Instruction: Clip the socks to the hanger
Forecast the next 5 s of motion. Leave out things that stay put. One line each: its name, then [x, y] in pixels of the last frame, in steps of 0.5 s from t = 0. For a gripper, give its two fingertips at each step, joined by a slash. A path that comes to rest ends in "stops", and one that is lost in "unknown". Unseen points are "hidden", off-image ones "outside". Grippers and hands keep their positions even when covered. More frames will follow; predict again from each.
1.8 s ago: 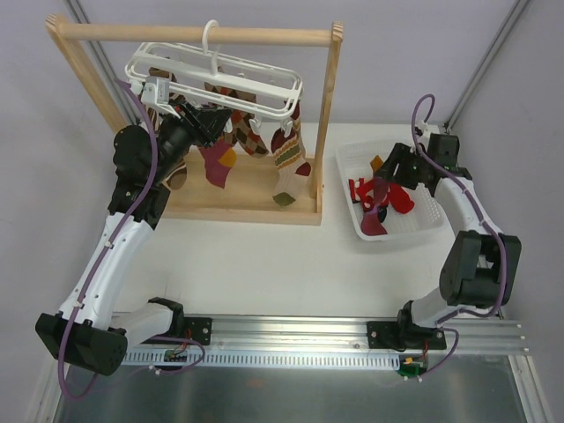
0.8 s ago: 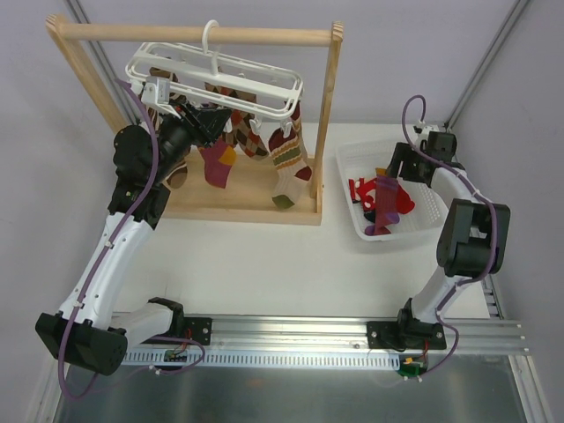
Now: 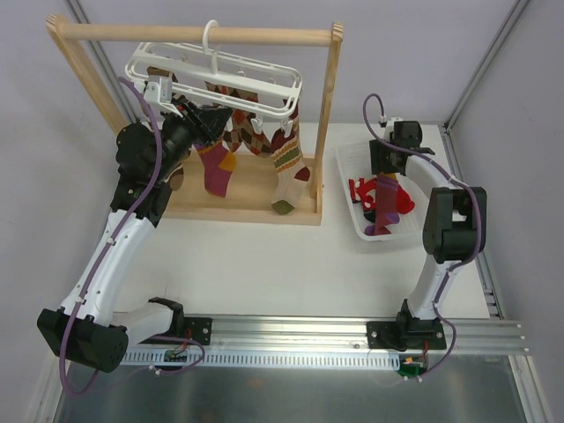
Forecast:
maroon and purple sock with orange cuff: [383, 203] [384, 203] [386, 202] [340, 205] [275, 220] [269, 205] [257, 203] [260, 197] [260, 188] [261, 189] [264, 188]
white plastic clip hanger: [213, 78] [213, 78] [214, 78] [221, 82] [221, 87] [222, 88] [220, 87] [220, 86] stops
robot's left gripper: [224, 106]/[230, 107] [224, 106]/[230, 107] [226, 107]/[231, 108] [233, 109]/[238, 110] [234, 113]/[239, 115] [233, 114]/[238, 116] [227, 116]/[231, 114] stops
robot's right gripper: [373, 169]/[390, 167] [383, 173]/[384, 173] [374, 166]/[374, 166] [311, 182]/[311, 182] [260, 179]/[260, 179] [253, 156]/[254, 156] [243, 160]/[243, 160] [241, 156]/[241, 155] [241, 149]/[241, 149] [245, 152]/[246, 152] [245, 153]/[245, 153]

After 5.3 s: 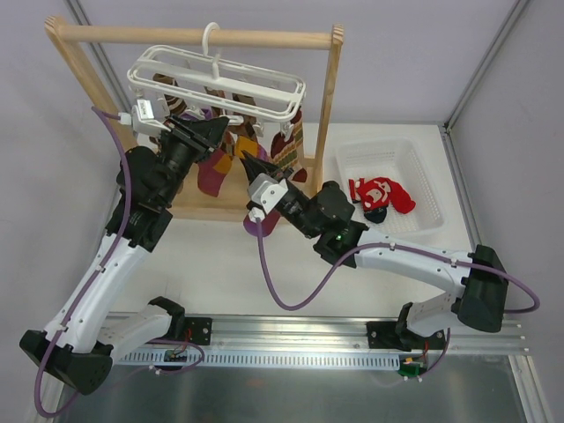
maroon and purple sock with orange cuff: [260, 189] [252, 193] [246, 190] [258, 178] [263, 174] [258, 170] [257, 169] [256, 167] [255, 166] stops
robot's right gripper: [240, 153]/[240, 153] [232, 158]/[232, 158] [225, 159]/[225, 159] [238, 144]/[238, 144] [247, 135]/[248, 135] [242, 136]/[242, 136] [246, 130]/[246, 130] [245, 131]/[245, 130] [244, 129]/[244, 128] [241, 127]/[241, 127] [239, 128]/[239, 128]

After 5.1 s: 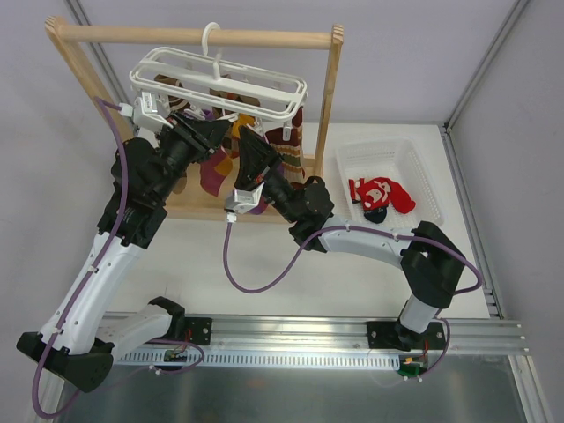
maroon and purple sock with orange cuff: [251, 164] [253, 163] [255, 161] [251, 172] [235, 159] [244, 165] [239, 159] [247, 167] [246, 166] [246, 165] [240, 160]
robot's left gripper: [224, 122]/[228, 120] [224, 122]/[229, 120] [216, 129]/[233, 121] [210, 130]/[231, 120] [196, 138]/[221, 130] [198, 179]/[226, 180] [204, 203]/[231, 202] [198, 205]/[227, 201] [190, 208]/[219, 199] [186, 214]/[213, 202] [172, 221]/[194, 199]
robot's right gripper: [238, 129]/[238, 128] [237, 129]/[237, 129] [237, 129]/[237, 129] [231, 143]/[248, 122] [261, 195]/[285, 156] [327, 210]/[358, 199] [347, 204]/[377, 203] [334, 181]/[362, 176] [321, 154]/[346, 145] [323, 157]/[342, 151] [312, 152]/[324, 149]

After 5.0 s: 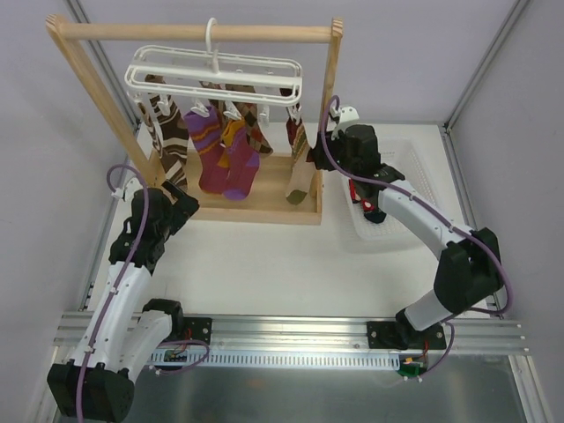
maroon and purple sock with orange cuff: [240, 160] [248, 141] [244, 132] [251, 132] [233, 137] [210, 143] [221, 131] [215, 132] [221, 128] [223, 131] [207, 136]
white plastic clip hanger: [214, 76] [219, 60] [212, 57] [209, 56] [190, 65] [166, 65] [170, 64] [166, 65] [170, 64] [171, 65] [165, 66]
wooden rack with tray base: [208, 133] [206, 123] [204, 120] [199, 118] [182, 123] [170, 123] stops
robot's left gripper: [172, 221]/[194, 199] [146, 231]/[158, 202] [146, 229]/[151, 202] [151, 217]/[152, 208] [149, 243]/[148, 235] [141, 241]/[140, 233] [141, 236]/[142, 216] [130, 229]/[143, 198] [152, 217]/[181, 203] [175, 212]/[205, 214] [175, 214]/[204, 215]
robot's right gripper: [312, 152]/[324, 149] [307, 124]/[316, 122] [304, 118]/[312, 116] [299, 112]/[307, 110] [278, 111]/[286, 108] [261, 106]/[270, 102] [264, 138]/[287, 128] [296, 145]/[324, 135] [348, 199]/[380, 193] [376, 221]/[407, 221] [381, 223]/[413, 225]

